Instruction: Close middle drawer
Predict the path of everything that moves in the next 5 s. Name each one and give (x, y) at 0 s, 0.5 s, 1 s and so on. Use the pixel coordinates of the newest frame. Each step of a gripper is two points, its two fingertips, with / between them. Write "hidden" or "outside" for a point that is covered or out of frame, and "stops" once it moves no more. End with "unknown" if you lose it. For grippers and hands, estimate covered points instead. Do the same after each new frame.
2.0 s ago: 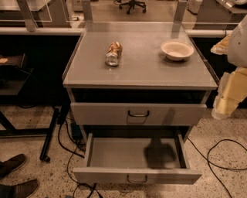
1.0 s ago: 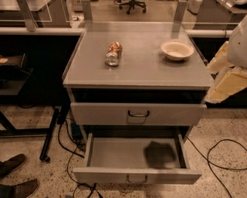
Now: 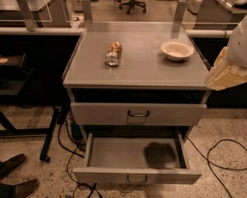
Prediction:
robot gripper: (206, 81)/(208, 85) (199, 104)/(200, 108) (191, 126)/(193, 130) (184, 141)/(187, 145) (183, 144)/(187, 148) (177, 164)/(181, 167) (171, 176)/(175, 180) (172, 177)/(176, 180) (167, 185)/(171, 189) (162, 188)/(167, 192) (159, 187)/(163, 191)

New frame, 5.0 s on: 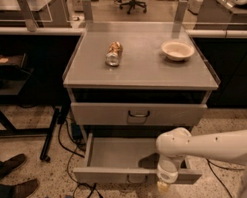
grey drawer with metal handle: (136, 157) (136, 157) (136, 157) (136, 155) (136, 154) (136, 148) (135, 143) (135, 143) (135, 143) (135, 141) (135, 140)
robot gripper: (159, 187)/(163, 191) (156, 184)/(160, 187) (156, 180)/(159, 184) (157, 175)/(161, 178) (157, 173)/(161, 176) (156, 167)/(160, 170) (155, 157)/(159, 159) (155, 158)/(159, 160) (154, 156)/(158, 159) (153, 153)/(157, 156) (154, 153)/(157, 156)

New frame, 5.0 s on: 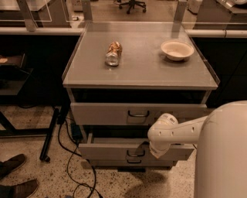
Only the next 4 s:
grey drawer with metal handle: (135, 140) (135, 140) (135, 135) stops
robot gripper: (154, 153)/(157, 156) (156, 150)/(153, 160) (160, 143)/(146, 168) (159, 143)/(147, 166) (157, 147)/(152, 162) (156, 146)/(155, 155) (155, 145)/(157, 149) stops

